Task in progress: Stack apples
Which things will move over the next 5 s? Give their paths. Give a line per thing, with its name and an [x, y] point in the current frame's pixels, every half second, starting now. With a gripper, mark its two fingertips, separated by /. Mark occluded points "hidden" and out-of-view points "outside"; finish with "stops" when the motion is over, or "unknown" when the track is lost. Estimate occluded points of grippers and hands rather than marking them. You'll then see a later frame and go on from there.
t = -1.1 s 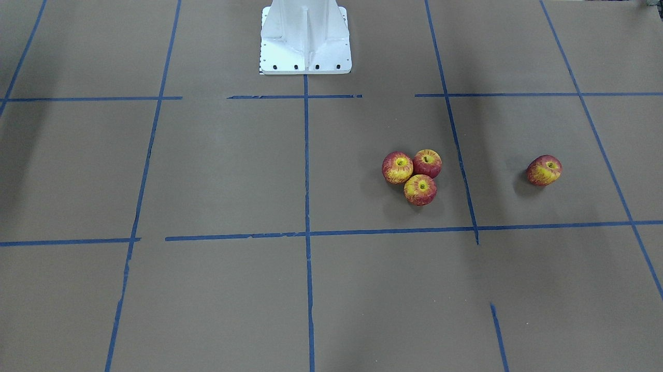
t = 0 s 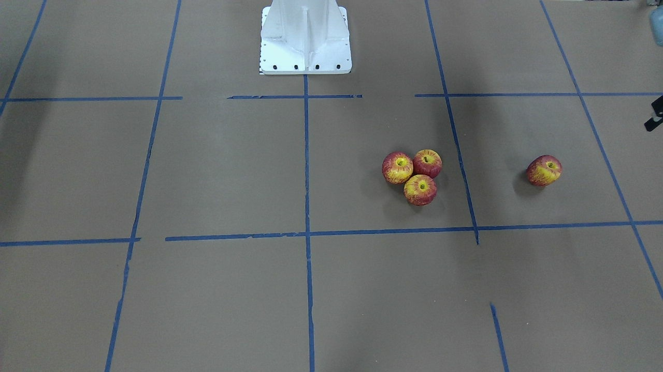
red-yellow apple: [544, 170] [544, 170] [544, 170] [544, 170] [544, 171] [545, 171] [537, 166] [523, 159] [478, 159] [433, 159] [429, 160]
robot's left gripper: outside/[646, 130] [613, 158]/[577, 156] [580, 165]/[546, 166] [572, 168]/[538, 169] [566, 170]/[533, 170] [559, 171]/[527, 172] [550, 170]/[525, 170] [526, 159]/[499, 160] [465, 157]/[439, 163] [440, 157]/[415, 165] [436, 160]/[412, 168]

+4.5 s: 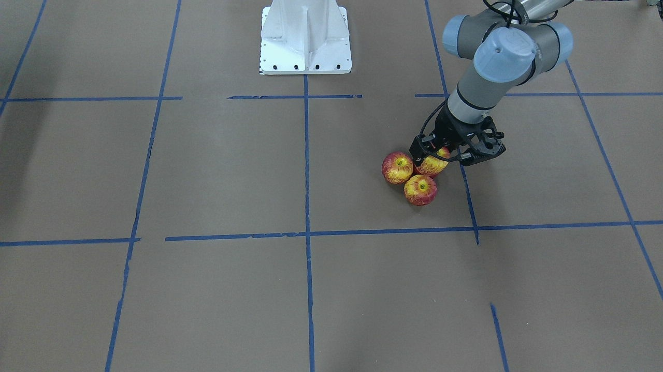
robot's left gripper: [440, 157]/[416, 165] [437, 160]/[412, 168] [432, 159]/[408, 168] [431, 159]/[407, 168] [434, 158]/[406, 167] [441, 158]/[411, 171] [473, 166]/[440, 177] [574, 168]/[534, 168] outside/[658, 135] outside outside

